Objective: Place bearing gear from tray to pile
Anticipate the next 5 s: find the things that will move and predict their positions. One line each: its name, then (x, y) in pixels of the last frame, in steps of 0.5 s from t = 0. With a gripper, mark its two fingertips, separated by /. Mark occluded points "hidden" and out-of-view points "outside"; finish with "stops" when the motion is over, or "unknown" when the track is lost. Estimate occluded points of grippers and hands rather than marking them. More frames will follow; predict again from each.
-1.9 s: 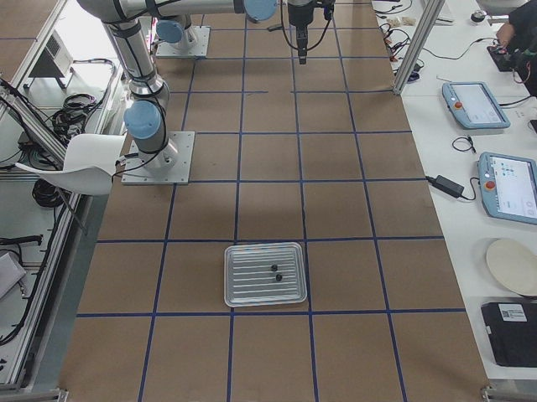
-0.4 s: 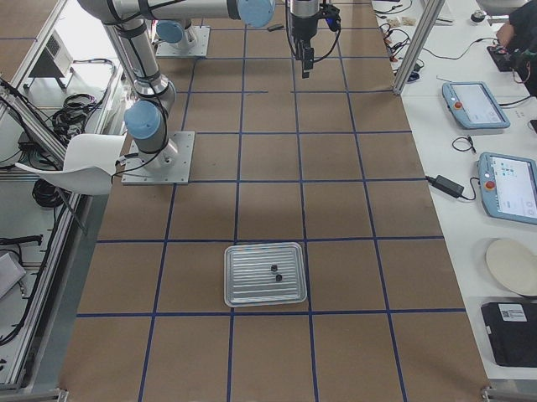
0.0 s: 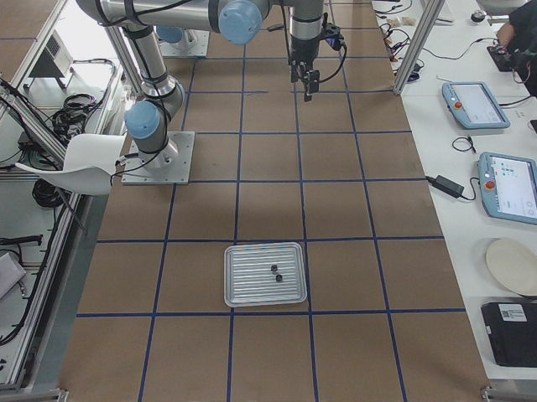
robot's right gripper: (295, 83)/(307, 100) (281, 131)/(300, 151) (270, 204)/(293, 223) (274, 249)/(295, 265) (280, 259)/(294, 279) (280, 269)/(289, 289) (279, 272)/(287, 289) (278, 272)/(285, 289) (278, 274)/(284, 290) (277, 277)/(283, 291) (278, 279)/(282, 289)

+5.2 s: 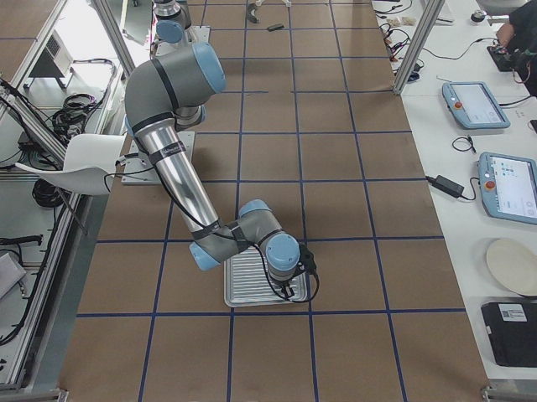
small black bearing gear: hidden hidden (288, 219) (281, 158) (274, 107) hidden hidden hidden hidden hidden hidden
robot's left gripper: outside outside outside outside outside outside outside outside (296, 23)/(298, 35) (297, 61)/(297, 73) (295, 75)/(295, 87)
robot's right gripper: (279, 281)/(282, 288) (278, 272)/(280, 279) (281, 209)/(283, 216) (273, 140)/(273, 145) (278, 101)/(277, 106) (288, 83)/(286, 87) (292, 78)/(287, 87) (298, 75)/(292, 90) (295, 99)/(294, 115) (288, 151)/(292, 171) (279, 218)/(287, 239)

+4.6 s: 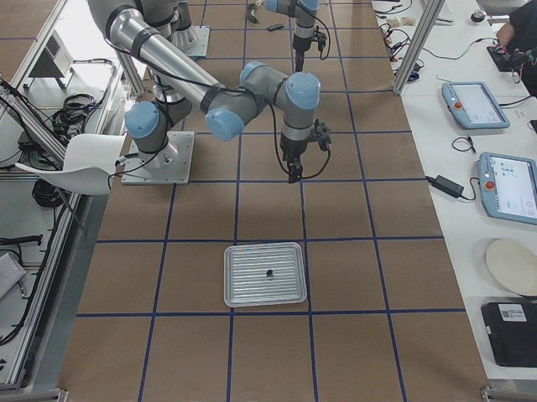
small black bearing gear: hidden hidden (294, 88) (295, 80) (297, 72) (298, 67) hidden hidden hidden hidden hidden
small black bearing gear: (269, 272) (269, 272) (269, 272) hidden hidden hidden hidden (280, 105) (286, 89) (288, 86) (289, 85)
robot's left gripper: (295, 66)/(295, 79) (295, 76)/(294, 89) (292, 80)/(291, 91) (291, 83)/(291, 92) (293, 80)/(294, 83) (296, 42)/(297, 45) (287, 15)/(288, 18) (282, 15)/(282, 17) (281, 11)/(282, 16) outside/(290, 6) (295, 7)/(294, 15)
robot's right gripper: (285, 170)/(292, 191) (276, 234)/(285, 256) (268, 259)/(277, 280) (268, 267)/(275, 279) (268, 269)/(270, 273) (275, 212)/(276, 216) (280, 142)/(280, 146) (281, 101)/(280, 104) (287, 84)/(286, 86) (288, 82)/(286, 85) (302, 68)/(297, 81)

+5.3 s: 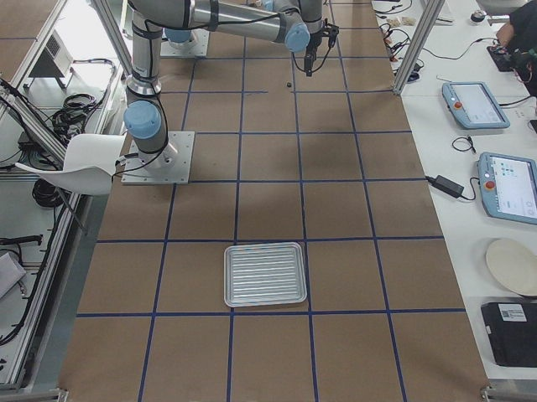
robot's left gripper: (297, 17)/(297, 26) (295, 41)/(295, 51) (290, 66)/(292, 77) (288, 78)/(292, 88) (287, 83)/(289, 88) (289, 73)/(290, 76) (291, 34)/(291, 37) (280, 5)/(280, 8) (273, 1)/(273, 3) (275, 9)/(275, 11) (282, 10)/(281, 12)
robot's right gripper: (312, 62)/(308, 77) (305, 56)/(303, 73) (286, 54)/(286, 71) (286, 57)/(286, 74) (293, 49)/(293, 66) stops

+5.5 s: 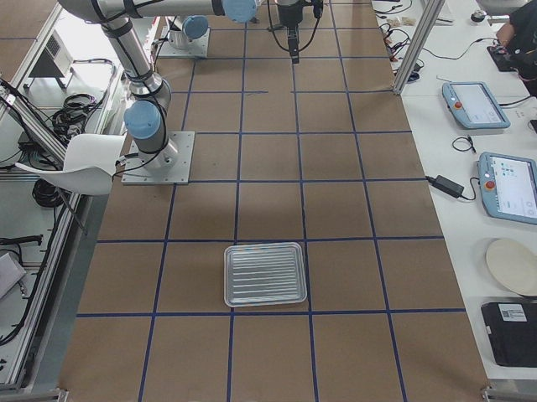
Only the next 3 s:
robot's left gripper: (283, 12)/(283, 14) (284, 9)/(284, 14) (292, 5)/(292, 13) outside/(293, 5) outside outside outside

